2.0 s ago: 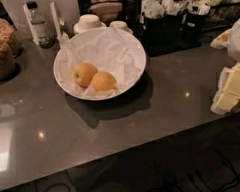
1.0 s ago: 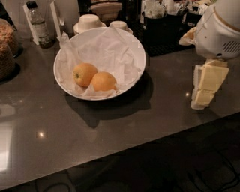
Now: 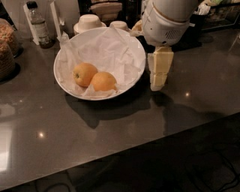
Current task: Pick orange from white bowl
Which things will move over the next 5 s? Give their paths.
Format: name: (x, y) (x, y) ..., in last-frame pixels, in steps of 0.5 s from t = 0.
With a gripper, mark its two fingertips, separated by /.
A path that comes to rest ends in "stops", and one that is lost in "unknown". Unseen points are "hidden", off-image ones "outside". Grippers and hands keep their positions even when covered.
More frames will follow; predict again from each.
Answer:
robot gripper: (131, 34)/(156, 89) (113, 29)/(141, 83) (98, 28)/(126, 80) (88, 28)/(116, 79) (88, 26)/(114, 78) (88, 27)/(113, 78) (87, 35)/(112, 81) (90, 46)/(107, 76) (93, 57)/(100, 68) (94, 60)/(99, 66) (91, 52)/(105, 73)

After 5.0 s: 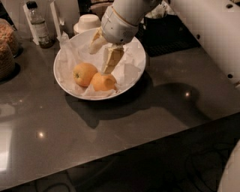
robot gripper: (91, 52)/(105, 73) (93, 57)/(104, 74) (95, 61)/(103, 74) (97, 63)/(104, 74) (99, 59)/(108, 75) (100, 58)/(111, 76) (99, 61)/(110, 79) (96, 62)/(111, 86) (96, 64)/(110, 87) (96, 61)/(107, 84) (96, 62)/(106, 85)

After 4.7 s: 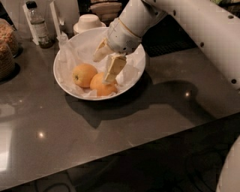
robot gripper: (96, 60)/(106, 83) (96, 63)/(106, 85) (96, 66)/(106, 87) (96, 68)/(106, 89) (95, 65)/(106, 88) (95, 64)/(107, 86) (95, 67)/(106, 86) (96, 70)/(104, 85) (96, 70)/(104, 85) (95, 59)/(104, 86) (95, 61)/(104, 88)

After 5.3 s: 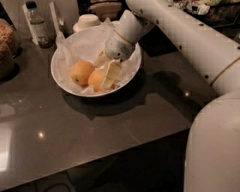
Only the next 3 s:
orange: (101, 81) (102, 80) (105, 76) (110, 51) (116, 32) (119, 39) (121, 51)
orange: (83, 73) (82, 73) (82, 72) (85, 77) (90, 81) stops
robot gripper: (96, 66)/(104, 89) (99, 69)/(105, 89) (101, 64)/(109, 84) (105, 36)/(115, 63) (109, 13)/(123, 47) (112, 18)/(130, 56) (114, 29)/(136, 71)

